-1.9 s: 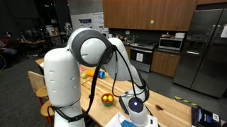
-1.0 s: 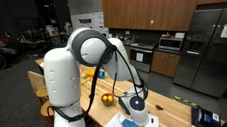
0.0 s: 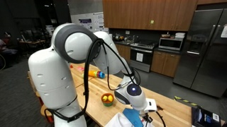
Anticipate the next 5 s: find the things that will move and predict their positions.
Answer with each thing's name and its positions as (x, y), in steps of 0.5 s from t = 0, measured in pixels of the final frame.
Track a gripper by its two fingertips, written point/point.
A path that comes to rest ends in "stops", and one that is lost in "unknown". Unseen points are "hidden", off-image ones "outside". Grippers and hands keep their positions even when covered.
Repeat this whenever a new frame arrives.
red and white marker: (142, 122) (142, 122) (142, 122) (142, 122) (142, 122) (142, 122) (142, 122) (139, 121) (131, 121) (127, 118) (128, 114)
gripper: (146, 125)/(144, 123) (146, 120)/(144, 118) (146, 120)/(144, 118) (146, 120)/(144, 118) (146, 120)/(144, 118) (146, 120)/(144, 118) (146, 120)/(144, 118) (145, 120)/(143, 118) (132, 112)/(130, 111) (132, 110)/(130, 109) (132, 103)/(130, 102)

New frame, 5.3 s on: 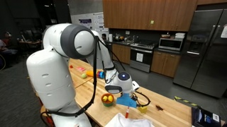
red and white marker: (128, 112) (128, 112) (126, 109) (123, 100) (118, 93) (113, 88) (109, 88) (108, 94) (110, 96) stops
gripper: (131, 102)/(129, 101) (131, 102)/(129, 102) (130, 100)/(128, 100) (124, 94)/(122, 94) (119, 87)/(117, 86) (113, 79)/(111, 79) (112, 83)/(110, 82) (110, 88)/(108, 87) (112, 88)/(111, 87) (113, 88)/(111, 88) (114, 89)/(110, 88)

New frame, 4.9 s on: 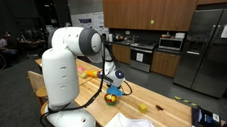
gripper: (114, 89)/(110, 88) (115, 89)/(109, 88) (118, 89)/(109, 89) (118, 93)/(109, 94) (119, 92)/(109, 93) (134, 91)/(124, 90) (149, 99)/(138, 94) (150, 114)/(140, 103) (145, 118)/(137, 105) (143, 114)/(134, 103) (134, 111)/(125, 100)

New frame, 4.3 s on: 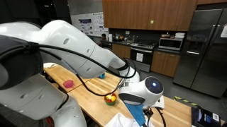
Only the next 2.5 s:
gripper: (144, 113)/(136, 102) (136, 112)/(127, 101) (137, 112)/(126, 102) (142, 114)/(129, 107) (144, 105)/(132, 101) (143, 102)/(132, 98)

